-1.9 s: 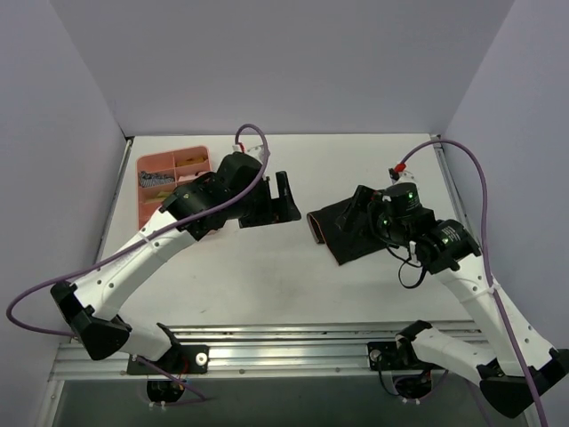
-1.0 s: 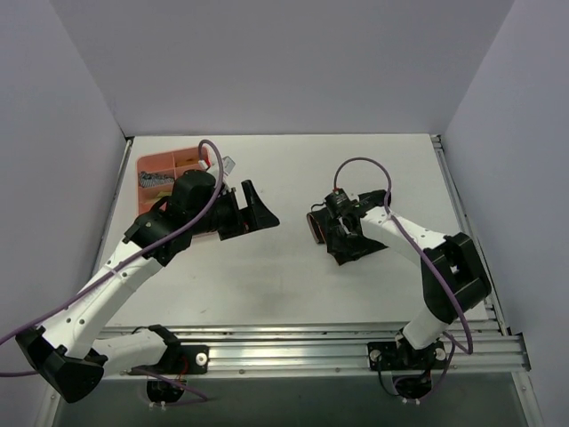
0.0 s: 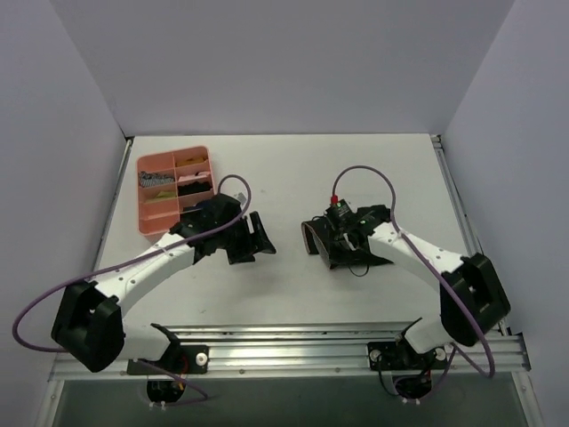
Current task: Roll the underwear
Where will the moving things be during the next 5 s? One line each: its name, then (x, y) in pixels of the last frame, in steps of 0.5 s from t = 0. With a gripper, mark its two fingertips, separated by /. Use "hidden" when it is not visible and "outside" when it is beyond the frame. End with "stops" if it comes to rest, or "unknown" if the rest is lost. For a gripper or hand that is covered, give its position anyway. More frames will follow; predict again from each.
black underwear with grey waistband: (348, 238) (350, 242) (352, 246) (348, 248) (349, 244) (351, 243) (346, 265) (323, 263) (323, 263) (324, 250) (327, 236)
robot's left gripper: (256, 258)/(276, 250) (289, 269)/(308, 263) (303, 267)/(318, 262) (306, 264)/(306, 264) (288, 227)/(288, 227) (296, 254)/(296, 254) (278, 262)/(278, 262) (262, 272)/(268, 271) (261, 255)/(275, 253) (252, 270)/(267, 268) (258, 252)/(274, 251)
robot's right gripper: (329, 261)/(329, 261) (332, 264)/(332, 264) (334, 264)/(334, 264) (335, 261)/(335, 261) (364, 201)/(364, 201) (395, 217)/(395, 217) (357, 203)/(357, 203) (309, 191)/(319, 192) (354, 230)/(363, 232) (353, 225)/(359, 226) (334, 194)/(342, 195)

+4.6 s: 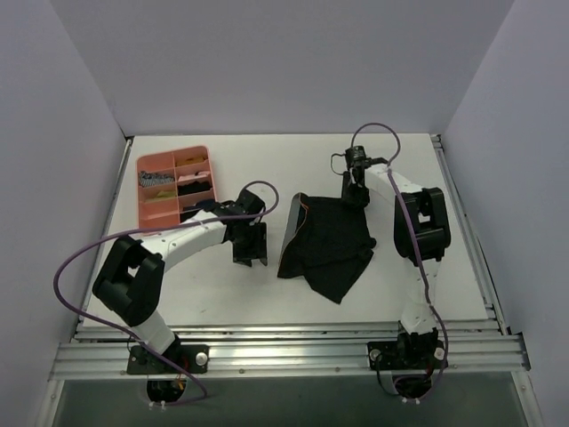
robot's left gripper: (251, 265)/(267, 263) (267, 235)/(283, 234) (286, 196)/(300, 195) (277, 183)/(289, 181) (283, 190)/(294, 187) (268, 211)/(283, 208) (270, 269)/(288, 264) (277, 283)/(295, 279) (285, 283)/(302, 279) (294, 277)/(297, 277) (279, 281)/(279, 281)
robot's right gripper: (345, 207)/(350, 208) (342, 205)/(351, 207) (331, 261)/(340, 263) (341, 276)/(350, 279) (336, 253)/(346, 255) (359, 249)/(368, 254) (364, 275)/(372, 280) (355, 281)/(363, 286) (353, 284)/(359, 288) (359, 286)/(359, 286) (353, 286)/(353, 286)

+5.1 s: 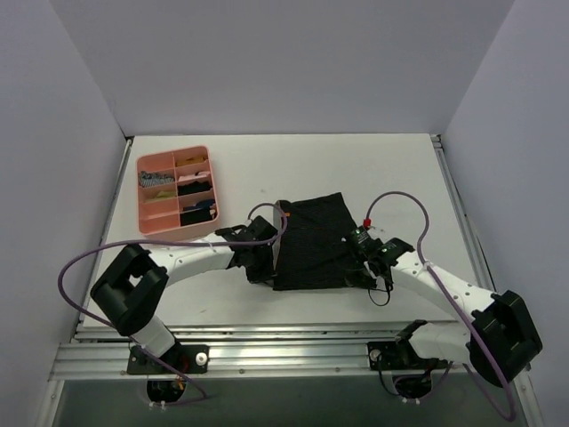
black underwear with grey waistband: (316, 245) (303, 256) (304, 253) (305, 249) (300, 240) (299, 238) (299, 238) (315, 235) stops
robot's left gripper: (274, 285)/(274, 285) (264, 292)/(264, 292) (263, 263)/(263, 263) (265, 251)/(265, 251) (248, 229)/(261, 223) (250, 233)/(265, 229) (257, 266)/(272, 263) (254, 263)/(270, 259) (270, 218)/(286, 215) (267, 245)/(278, 244) (262, 253)/(273, 251)
robot's right gripper: (346, 284)/(346, 284) (343, 281)/(343, 281) (336, 253)/(336, 253) (334, 230)/(334, 230) (316, 211)/(318, 212) (323, 233)/(329, 234) (335, 253)/(339, 253) (349, 248)/(354, 248) (341, 217)/(349, 217) (332, 245)/(339, 245) (301, 249)/(307, 249)

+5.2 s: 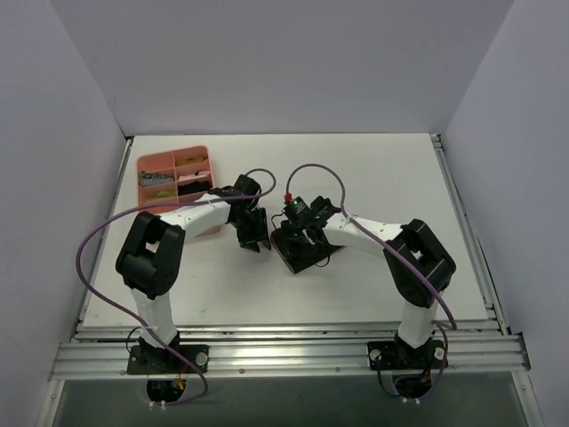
black underwear with grey waistband: (318, 235) (320, 250) (319, 255) (320, 254) (320, 254) (320, 254) (317, 253) (310, 250) (307, 246) stops
robot's left gripper: (259, 250)/(271, 247) (263, 244)/(275, 240) (278, 265)/(291, 263) (274, 277)/(286, 275) (269, 273)/(283, 270) (269, 265)/(285, 263) (281, 267)/(283, 267) (274, 258)/(274, 258) (273, 260)/(273, 260) stops
robot's right gripper: (286, 257)/(292, 256) (292, 277)/(298, 276) (309, 257)/(316, 257) (302, 226)/(311, 228) (300, 223)/(311, 226) (303, 225)/(308, 226) (302, 225)/(303, 225) (297, 219)/(297, 219) (287, 215)/(296, 217) (279, 213)/(288, 215) (286, 216)/(286, 216)

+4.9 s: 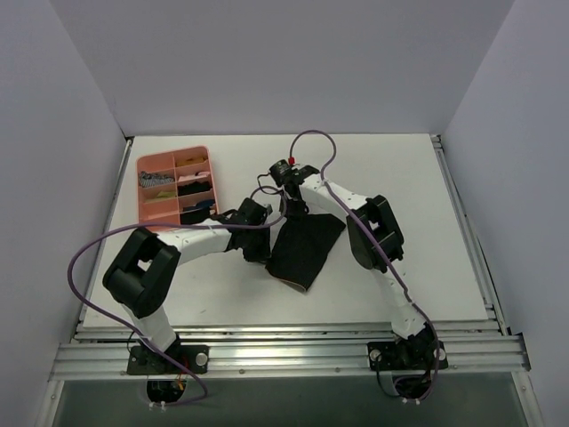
black underwear with grey waistband: (304, 247) (298, 246) (302, 245) (309, 246) (318, 249) (325, 249) (328, 250) stops
robot's left gripper: (271, 262)/(272, 262) (263, 248)/(264, 248) (274, 258)/(274, 258) (281, 264)/(281, 264) (295, 272)/(295, 272) (309, 270)/(309, 270) (315, 274)/(315, 275) (311, 280)/(311, 280) (308, 279)/(308, 279) (310, 274)/(310, 274) (316, 271)/(316, 271)
robot's right gripper: (287, 217)/(287, 217) (286, 212)/(286, 212) (292, 215)/(292, 215) (310, 218)/(310, 218) (322, 221)/(322, 221) (330, 223)/(336, 226) (346, 259)/(348, 261) (349, 242)/(356, 247) (358, 239)/(358, 239) (341, 276)/(341, 276) (339, 280)/(339, 280)

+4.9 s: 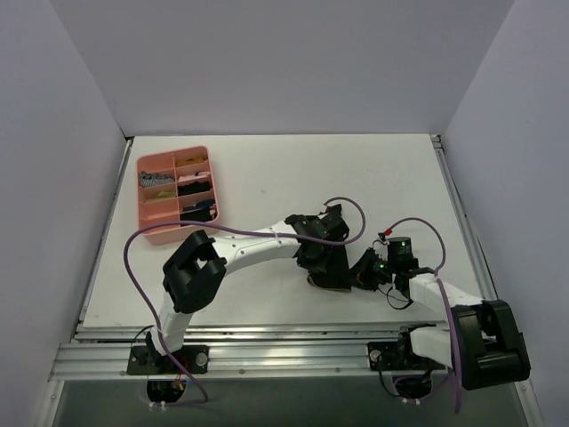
black underwear with grey waistband: (329, 250) (331, 250) (333, 251) (335, 251) (336, 252) (336, 253) (335, 251) (335, 249) (331, 244) (326, 234) (324, 233)
robot's left gripper: (315, 270)/(315, 270) (326, 272)/(327, 272) (344, 271)/(345, 271) (342, 277)/(343, 277) (342, 278)/(342, 278) (343, 277)/(343, 277) (341, 275)/(347, 275) (340, 273)/(350, 273) (325, 252)/(339, 249) (298, 268)/(312, 266) (298, 265)/(310, 263)
robot's right gripper: (339, 280)/(339, 280) (338, 283)/(338, 283) (335, 283)/(335, 283) (341, 283)/(342, 285) (341, 281)/(350, 287) (337, 281)/(351, 289) (334, 281)/(348, 289) (343, 282)/(347, 284) (340, 278)/(343, 280) (326, 271)/(328, 273) (322, 269)/(324, 271)

